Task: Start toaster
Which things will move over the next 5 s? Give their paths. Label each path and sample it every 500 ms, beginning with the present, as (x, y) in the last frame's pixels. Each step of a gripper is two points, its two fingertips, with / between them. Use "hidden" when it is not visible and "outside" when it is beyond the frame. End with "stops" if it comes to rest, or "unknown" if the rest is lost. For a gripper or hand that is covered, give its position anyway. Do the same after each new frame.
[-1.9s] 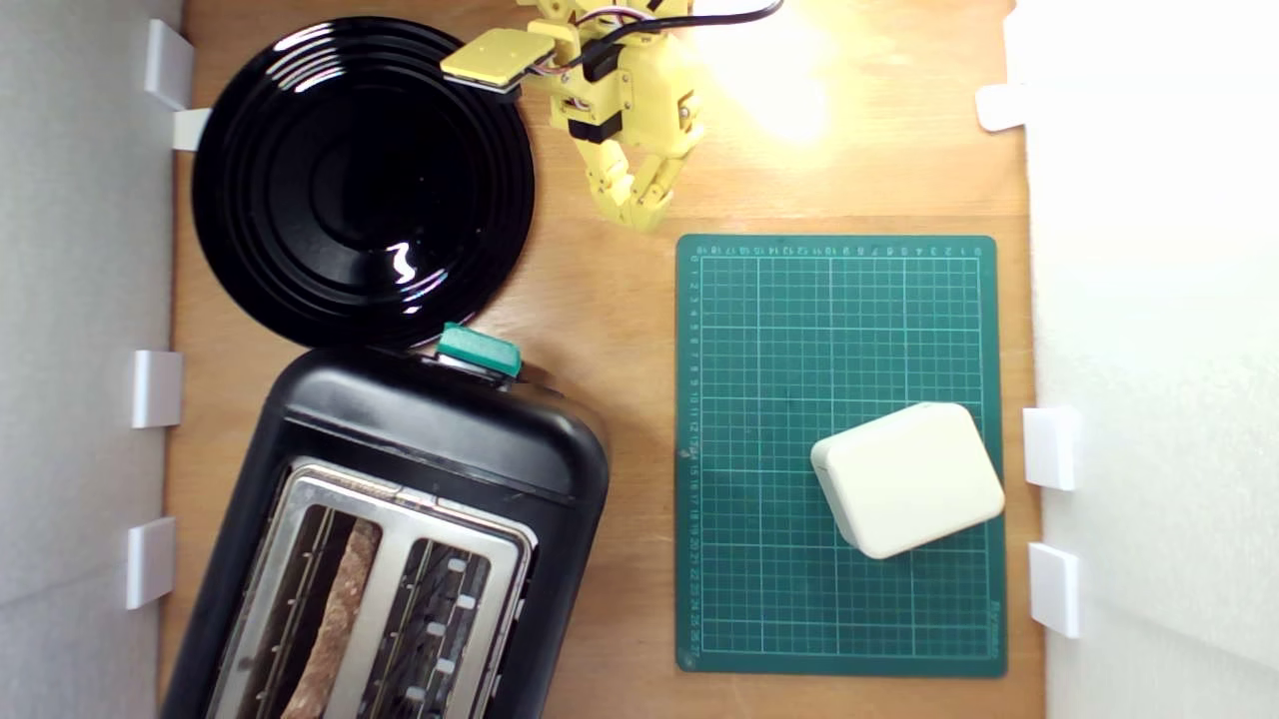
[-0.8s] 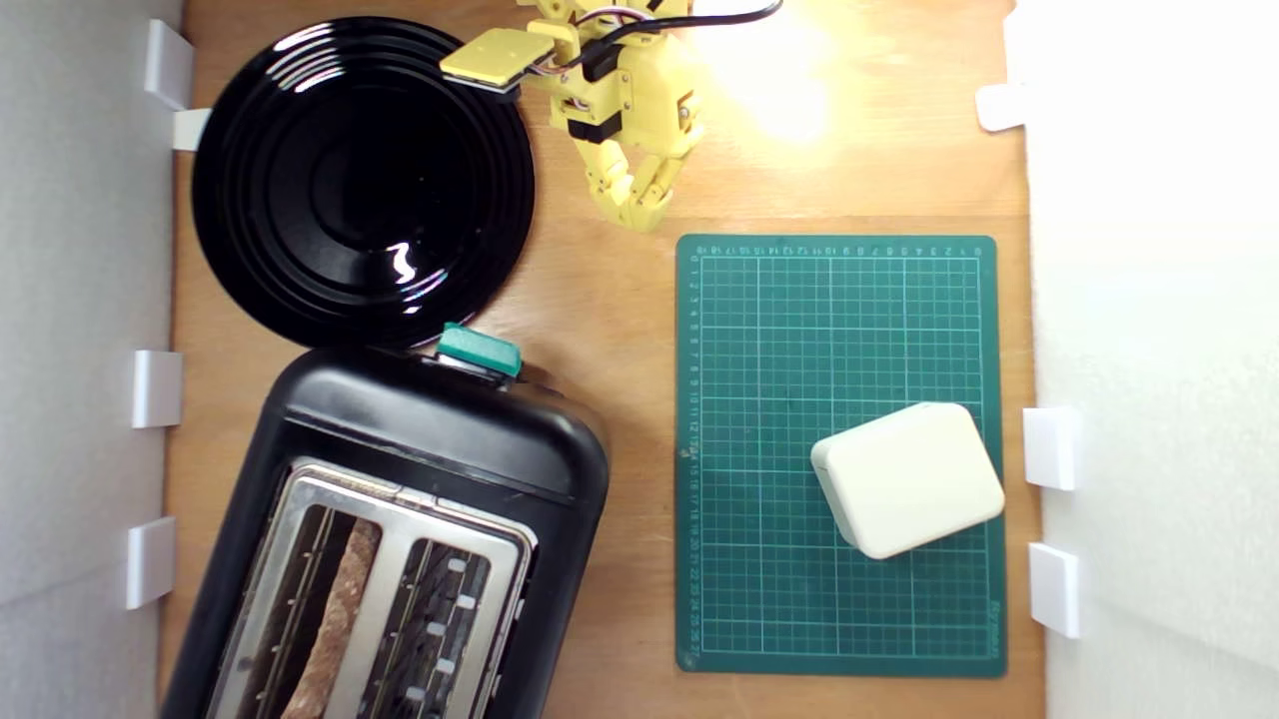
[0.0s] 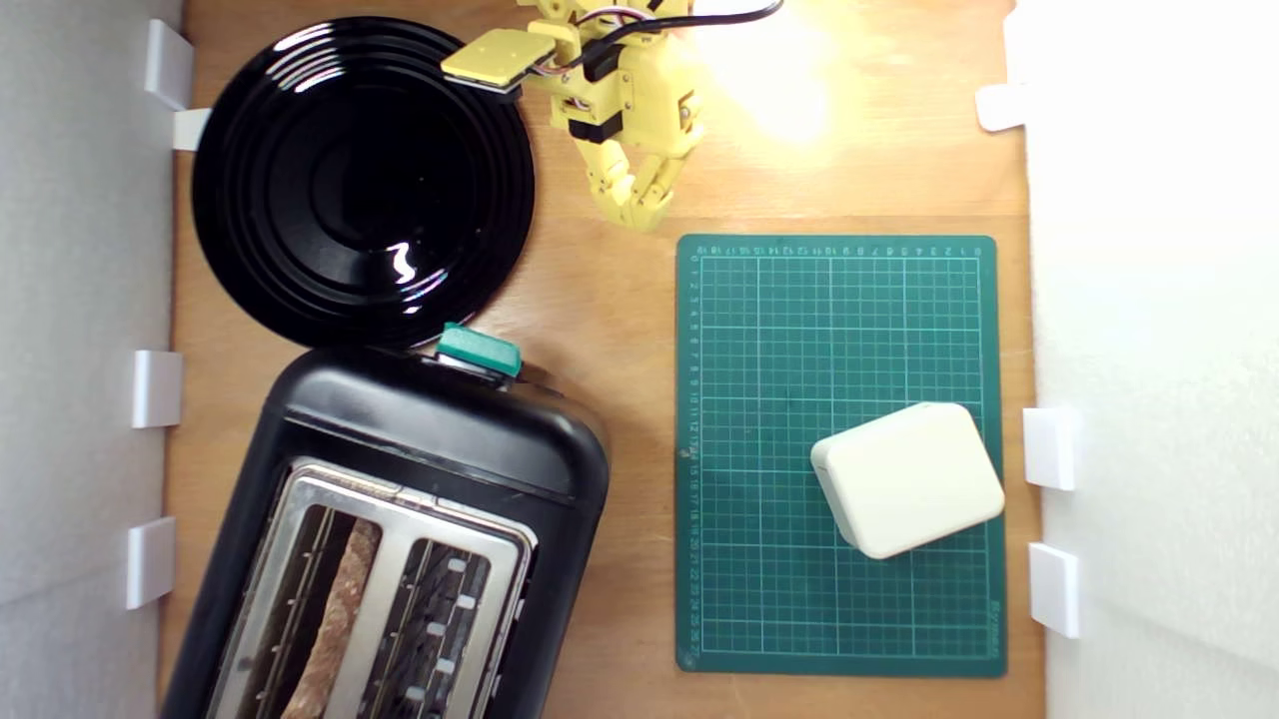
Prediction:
yellow robot gripper: (627, 224)/(642, 228) (627, 222)/(642, 226) (559, 236)/(574, 242) (494, 248)/(510, 254) (470, 286)/(486, 292) (473, 325)/(489, 331) (476, 347)/(492, 353) (473, 356)/(489, 362) stops

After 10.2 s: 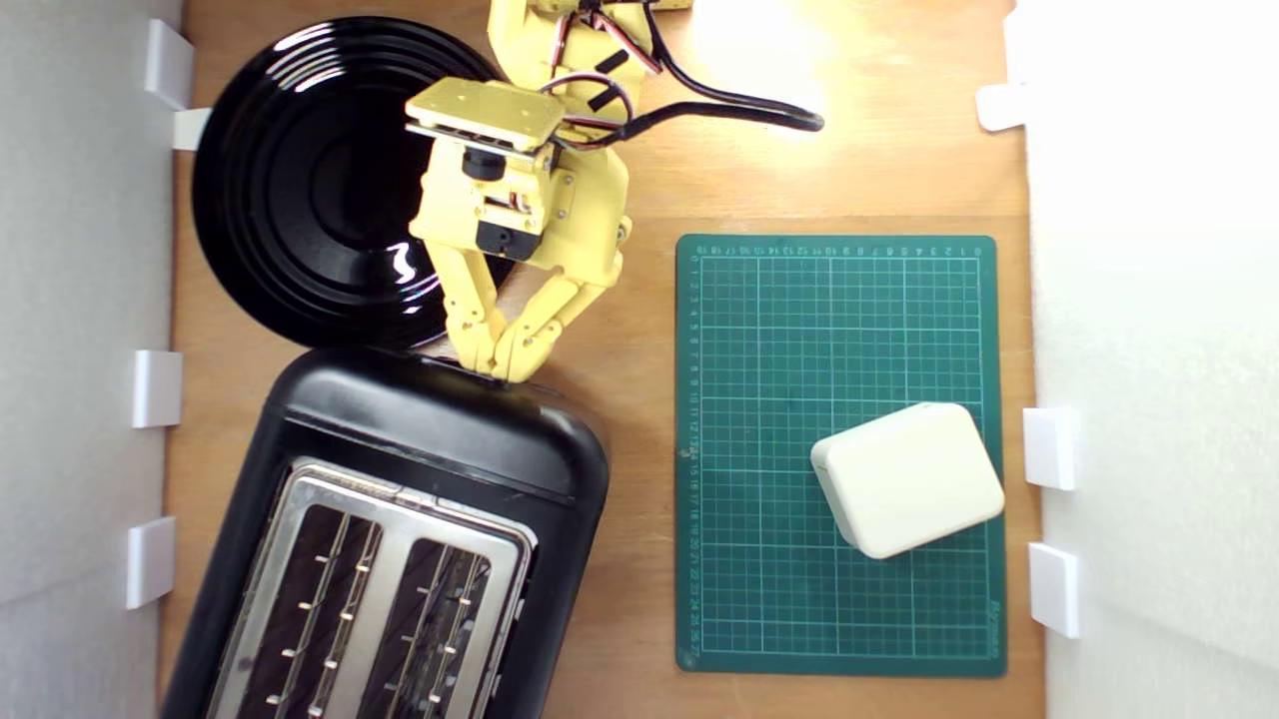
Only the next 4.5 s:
yellow robot gripper: (488, 373)/(504, 377) (506, 325)/(522, 330) (539, 271)/(555, 275) (560, 259)/(576, 263) (584, 253)/(600, 257) (596, 248)/(610, 252) stops

